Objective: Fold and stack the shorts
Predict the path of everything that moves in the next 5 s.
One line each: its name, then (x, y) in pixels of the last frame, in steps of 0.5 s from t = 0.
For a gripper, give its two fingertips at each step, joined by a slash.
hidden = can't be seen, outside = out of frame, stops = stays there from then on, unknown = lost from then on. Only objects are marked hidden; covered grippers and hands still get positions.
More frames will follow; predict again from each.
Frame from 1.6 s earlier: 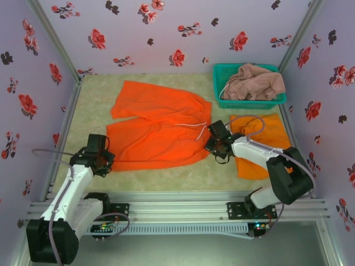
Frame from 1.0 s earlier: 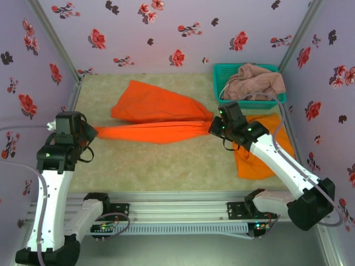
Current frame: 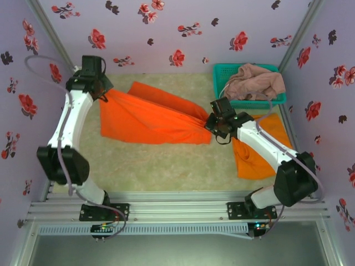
red-orange shorts: (149, 117) (153, 116) (156, 115) (156, 115) (156, 115) (156, 124) (156, 130) stops
robot's left gripper: (100, 88)/(101, 87) (119, 73)/(119, 73) (115, 71)/(128, 63) (119, 94)/(132, 82) (126, 123)/(137, 111) (122, 149)/(134, 137) (96, 115)/(112, 103) (111, 101)/(123, 95) (115, 105)/(125, 102) (124, 105)/(126, 104) (125, 91)/(125, 91)
robot's right gripper: (210, 126)/(211, 127) (211, 120)/(214, 122) (210, 105)/(222, 119) (186, 102)/(200, 113) (192, 111)/(206, 121) (191, 120)/(208, 127) (197, 127)/(215, 128) (202, 133)/(221, 133) (204, 135)/(223, 135) (205, 134)/(223, 135) (207, 128)/(218, 131)

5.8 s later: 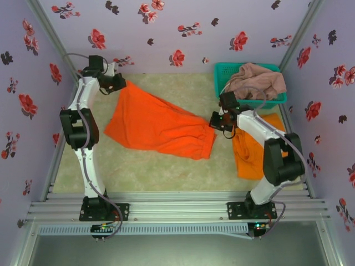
red-orange shorts: (157, 124) (160, 115) (165, 121) (165, 121) (165, 122) (163, 129) (159, 136) (159, 137) (159, 137) (158, 137) (168, 138)
robot's left gripper: (126, 85)/(126, 85) (130, 68)/(130, 68) (133, 84)/(141, 78) (123, 77)/(135, 68) (139, 118)/(150, 108) (133, 134)/(144, 125) (122, 132)/(134, 125) (125, 128)/(136, 123) (125, 128)/(136, 123) (123, 127)/(134, 123) (120, 127)/(131, 123)
robot's right gripper: (214, 126)/(214, 126) (221, 127)/(221, 127) (219, 129)/(228, 134) (191, 123)/(208, 128) (186, 141)/(203, 146) (191, 144)/(208, 147) (204, 129)/(223, 131) (212, 138)/(227, 140) (207, 140)/(219, 142) (209, 140)/(210, 140) (220, 135)/(220, 135)

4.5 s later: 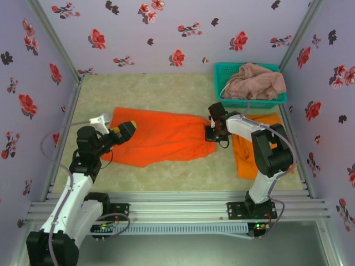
red-orange shorts: (158, 137) (168, 138) (194, 136) (189, 135) (185, 136) (183, 137) (180, 138) (180, 138) (180, 138) (180, 138) (173, 137)
robot's left gripper: (123, 127)/(134, 123) (120, 127)/(131, 123) (120, 128)/(131, 123) (120, 129)/(131, 124) (120, 131)/(131, 126) (119, 134)/(130, 127) (126, 127)/(136, 121) (154, 128)/(166, 123) (158, 132)/(168, 128) (165, 128)/(165, 128) (163, 114)/(163, 113)
robot's right gripper: (209, 140)/(210, 140) (220, 134)/(220, 134) (242, 116)/(243, 115) (221, 109)/(221, 108) (197, 114)/(198, 114) (163, 136)/(172, 133) (175, 115)/(192, 119) (190, 133)/(208, 135) (195, 138)/(214, 141) (197, 140)/(215, 143) (202, 136)/(220, 140)

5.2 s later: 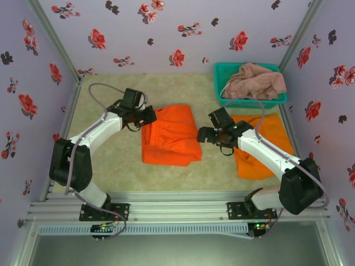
red-orange shorts: (170, 136) (166, 137) (165, 137) (165, 137) (165, 137) (165, 137) (166, 137) (168, 137) (194, 138) (221, 139) (244, 140)
robot's left gripper: (155, 118)/(155, 118) (140, 131)/(148, 127) (148, 128)/(161, 122) (151, 148)/(164, 140) (151, 148)/(164, 140) (151, 147)/(164, 140) (151, 147)/(164, 140) (142, 136)/(155, 129) stops
robot's right gripper: (202, 137)/(221, 141) (201, 142)/(220, 146) (202, 139)/(221, 142) (200, 134)/(217, 137) (184, 130)/(198, 132) (183, 133)/(192, 135) (182, 134)/(186, 135) (187, 134)/(188, 134) (212, 128)/(212, 128) (240, 126)/(240, 126) (252, 120)/(252, 120)

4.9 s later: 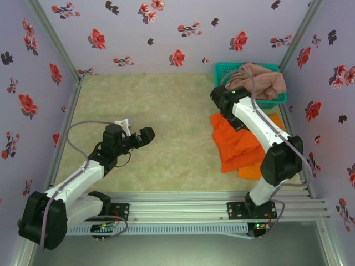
red-orange shorts: (242, 140) (250, 138) (258, 136) (259, 138) stops
dusty pink shorts: (255, 83) (255, 83) (255, 83) (255, 83) (255, 83) (255, 84) (255, 84) (251, 79) (226, 63) (193, 81) (183, 111)
robot's left gripper: (142, 136)/(154, 131) (142, 137)/(154, 131) (142, 137)/(154, 131) (141, 137)/(153, 131) (140, 135)/(151, 130) (138, 136)/(150, 131) (138, 136)/(150, 131) (138, 136)/(150, 131) (138, 136)/(149, 131) (136, 133)/(147, 129) (131, 137)/(143, 130)
robot's right gripper: (250, 122)/(250, 122) (265, 116)/(265, 116) (278, 115)/(279, 114) (276, 118)/(292, 109) (241, 83)/(263, 80) (239, 85)/(257, 84) (249, 88)/(255, 89) (248, 71)/(249, 71) (225, 30)/(225, 30) (191, 40)/(197, 38) (197, 101)/(216, 99)

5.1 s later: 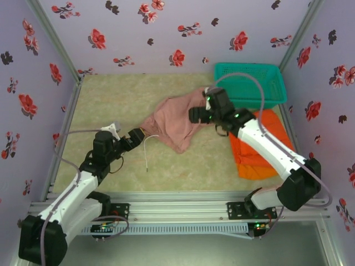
dusty pink shorts: (183, 117) (183, 117) (172, 109) (161, 101) (150, 94) (135, 82) (142, 100) (160, 130) (165, 130) stops
robot's left gripper: (130, 139)/(142, 131) (139, 140)/(146, 133) (143, 138)/(147, 134) (137, 127)/(137, 127) (100, 93)/(101, 93) (65, 72)/(65, 72) (147, 128)/(147, 128) (192, 157)/(199, 163) (143, 113)/(159, 114) (134, 115)/(149, 108) (141, 99)/(152, 95)
robot's right gripper: (193, 113)/(211, 111) (179, 140)/(193, 143) (177, 144)/(186, 145) (180, 131)/(181, 131) (158, 62)/(159, 62) (141, 48)/(142, 48) (162, 50)/(169, 50) (179, 85)/(192, 85) (183, 118)/(199, 117) (184, 145)/(200, 143) (191, 148)/(207, 146)

